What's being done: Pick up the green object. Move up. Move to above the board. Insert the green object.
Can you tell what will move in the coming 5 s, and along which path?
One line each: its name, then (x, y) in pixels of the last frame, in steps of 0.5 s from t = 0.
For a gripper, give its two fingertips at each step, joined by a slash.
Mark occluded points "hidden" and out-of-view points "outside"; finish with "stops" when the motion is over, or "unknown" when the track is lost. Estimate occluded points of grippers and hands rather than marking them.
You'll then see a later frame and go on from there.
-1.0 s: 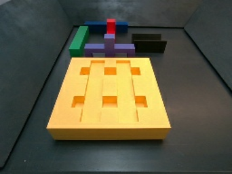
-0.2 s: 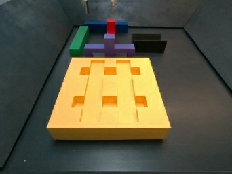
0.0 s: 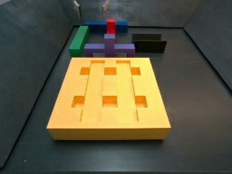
robot gripper: (80, 19)/(104, 19) (66, 30)/(88, 30) (68, 37)/(89, 38) (70, 39)/(86, 40) (72, 40)/(84, 41) (72, 41)/(82, 42) (73, 40)/(83, 41) (72, 41)/(82, 42) outside outside outside

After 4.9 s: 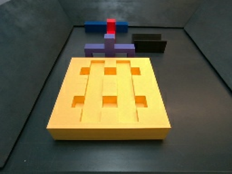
green rectangular block: hidden hidden hidden hidden hidden (104, 5) (101, 23) (97, 44) (95, 57) (93, 67) (92, 76)
robot gripper: outside outside outside outside outside outside outside (86, 44)/(111, 45) (85, 52)/(109, 52) (84, 62)/(106, 62) (83, 71)/(104, 71)

